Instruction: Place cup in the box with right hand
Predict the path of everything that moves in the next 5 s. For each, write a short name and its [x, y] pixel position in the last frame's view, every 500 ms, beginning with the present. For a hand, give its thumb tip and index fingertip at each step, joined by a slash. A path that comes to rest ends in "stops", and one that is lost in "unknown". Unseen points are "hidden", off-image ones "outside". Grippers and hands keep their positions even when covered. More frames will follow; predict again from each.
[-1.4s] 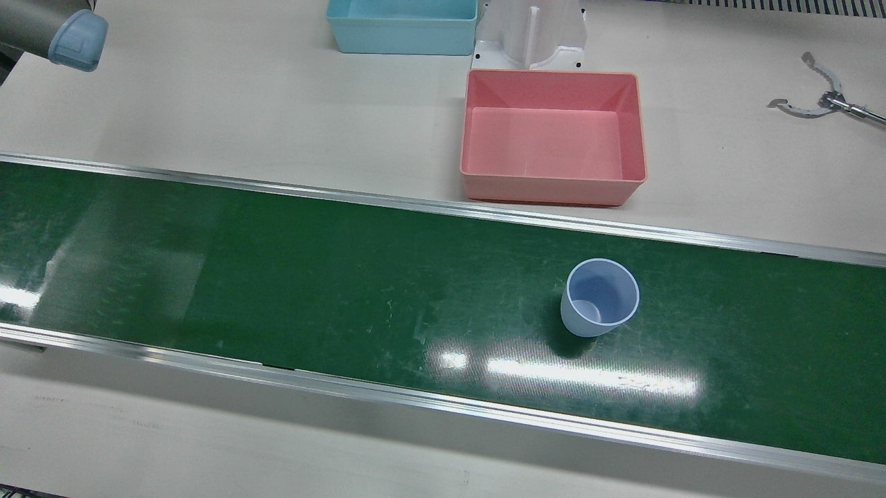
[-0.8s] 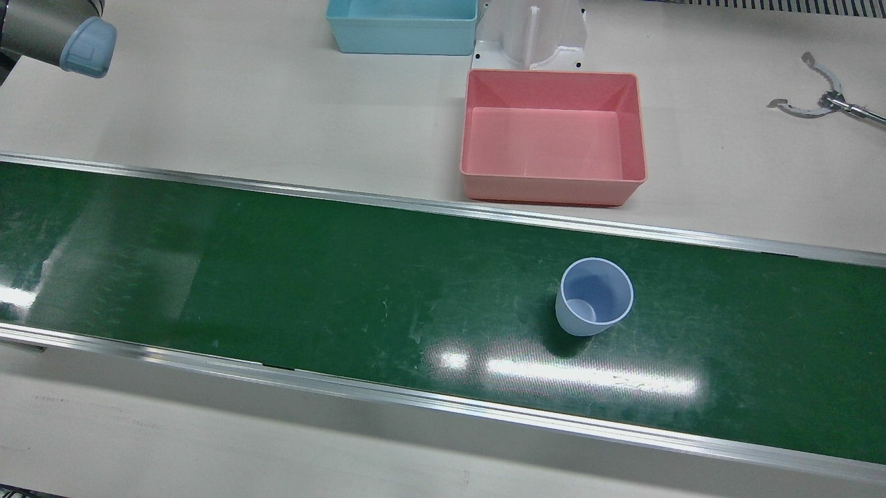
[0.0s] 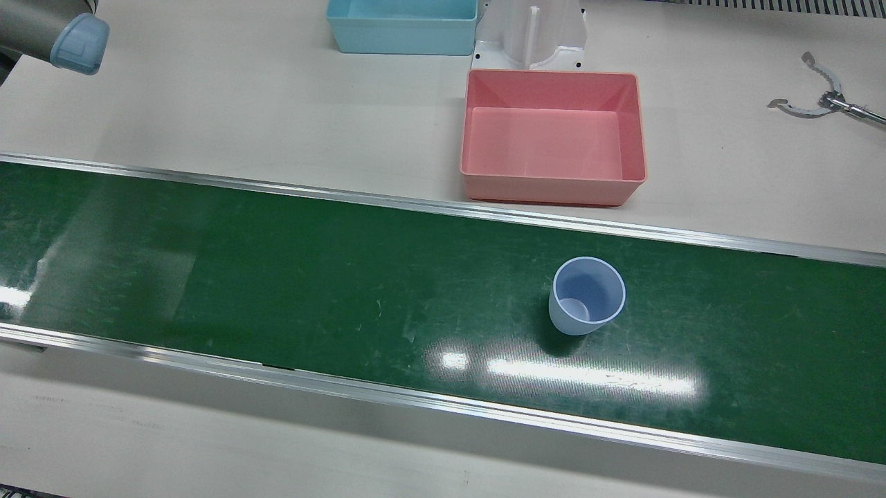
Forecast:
light blue plastic cup: [586, 295] [581, 294] [576, 294] [572, 293] [567, 293] [562, 292] [557, 291] [552, 290] [548, 290] [544, 289] [539, 289]
white five-fingered robot hand: outside outside outside outside outside [6, 181]/[0, 302] [64, 193]/[28, 324] [134, 196]/[83, 331] [190, 191]/[133, 323] [230, 187]/[160, 314] [223, 187]/[155, 311]

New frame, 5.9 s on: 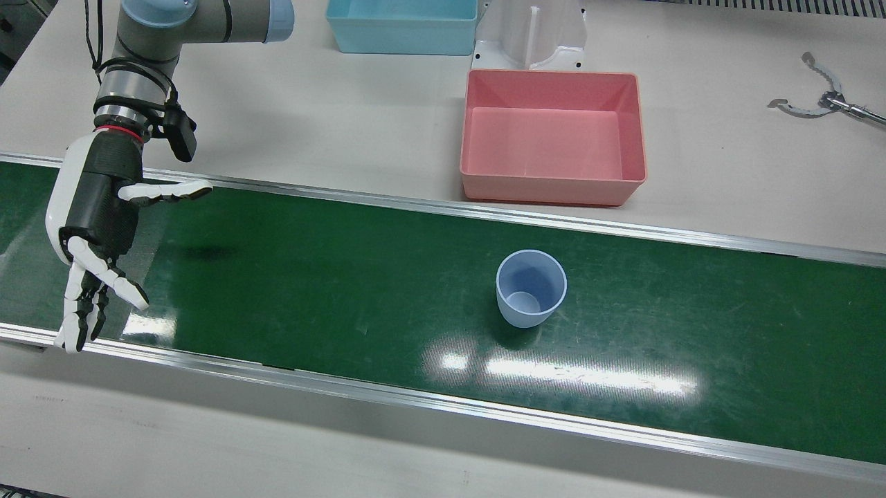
light blue plastic cup: [530, 288] [526, 287] [521, 287] [516, 286] [511, 286] [506, 285] [501, 285] [497, 284] [492, 283] [488, 282] [483, 281]
white five-fingered robot hand: [210, 187]/[145, 306] [212, 187]/[149, 305] [214, 187]/[152, 305] [218, 187]/[157, 305] [261, 203]/[210, 322] [304, 218]/[262, 338] [344, 225]/[309, 341] [382, 223]/[352, 333] [400, 223]/[371, 329] [410, 223]/[381, 327] [413, 226]/[381, 326]

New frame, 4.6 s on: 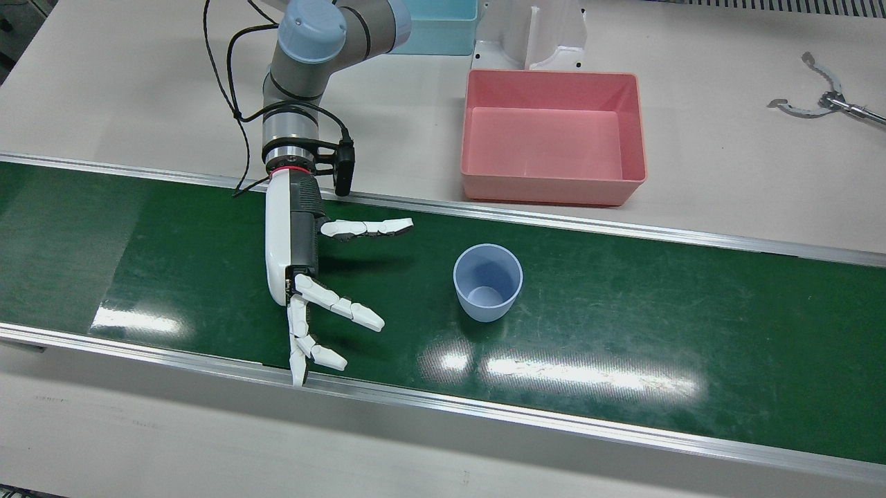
light blue plastic cup: [487, 282] [482, 281] [477, 281] [473, 280] [468, 280] [463, 279] [459, 279] [454, 278] [449, 277] [445, 276] [440, 276]
white five-fingered robot hand: [411, 223]/[382, 326] [413, 226]/[380, 326] [421, 227]/[388, 326] [430, 227]/[398, 325] [428, 231]/[398, 326] [428, 230]/[397, 327] [429, 227]/[397, 327] [429, 224]/[397, 328] [431, 224]/[401, 327] [435, 225]/[404, 327] [438, 227]/[408, 327]

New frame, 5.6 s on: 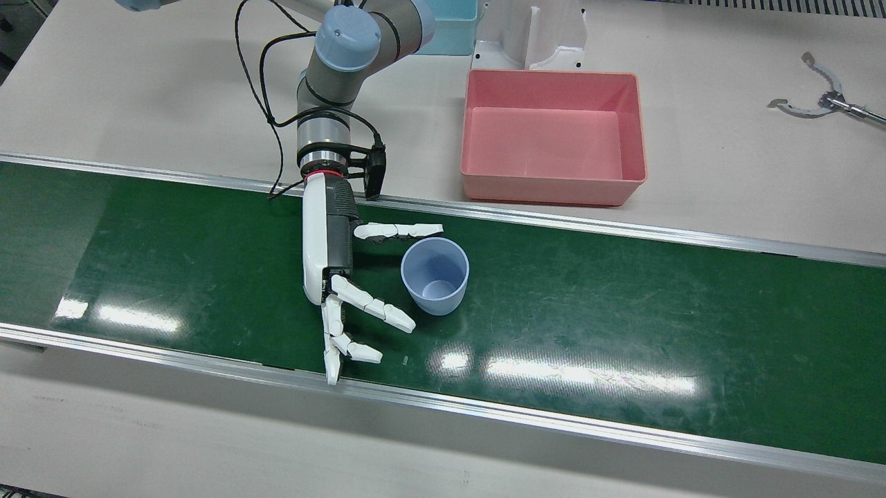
light blue plastic cup: [435, 275] [430, 275] [426, 274] [421, 274] [416, 272] [415, 270] [413, 269] [414, 265] [429, 252] [443, 239] [492, 178]
white five-fingered robot hand: [442, 228]/[413, 328] [444, 228]/[415, 327] [446, 228]/[418, 327] [447, 229]/[419, 326] [447, 232]/[420, 326] [449, 231]/[423, 322] [451, 230]/[425, 319] [452, 227]/[431, 311] [449, 214]/[448, 288] [447, 200]/[466, 265] [486, 141]/[519, 195]

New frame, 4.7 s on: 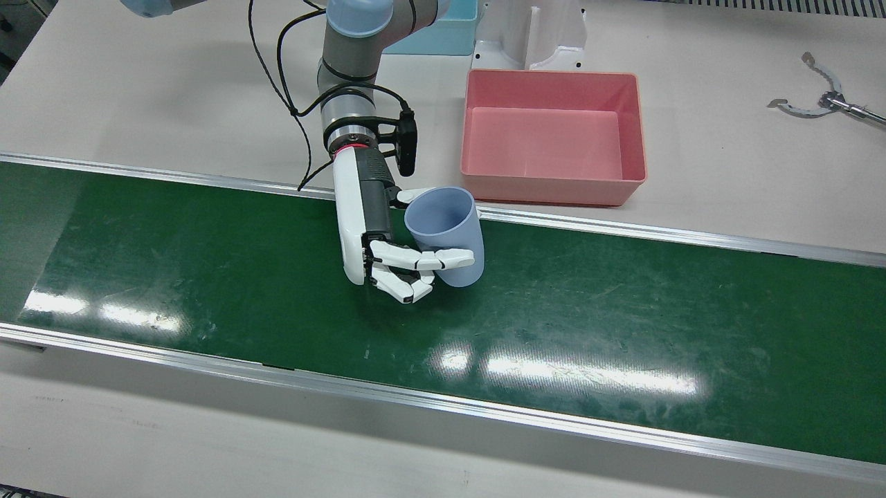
light blue plastic cup: [448, 235] [514, 149] [580, 64] [539, 47] [543, 50] [548, 53] [554, 64] [563, 83] [572, 101] [576, 109] [576, 109]
white five-fingered robot hand: [446, 195]/[472, 257] [507, 113]/[542, 164] [567, 32]/[613, 70] [533, 12]/[571, 54] [540, 7]/[576, 56] [548, 2]/[581, 57] [513, 24]/[540, 75] [442, 70]/[459, 106] [371, 115]/[379, 137] [295, 146]/[278, 178] [216, 167]/[163, 224]

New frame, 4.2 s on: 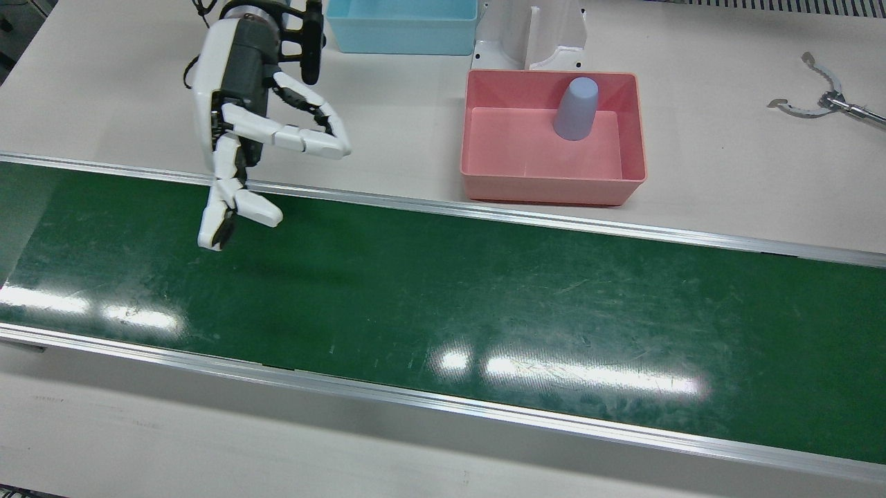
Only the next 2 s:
white five-fingered robot hand: [341, 134]/[345, 151] [262, 155]/[229, 198] [182, 176]/[114, 244] [106, 196]/[3, 289] [85, 195]/[0, 284]

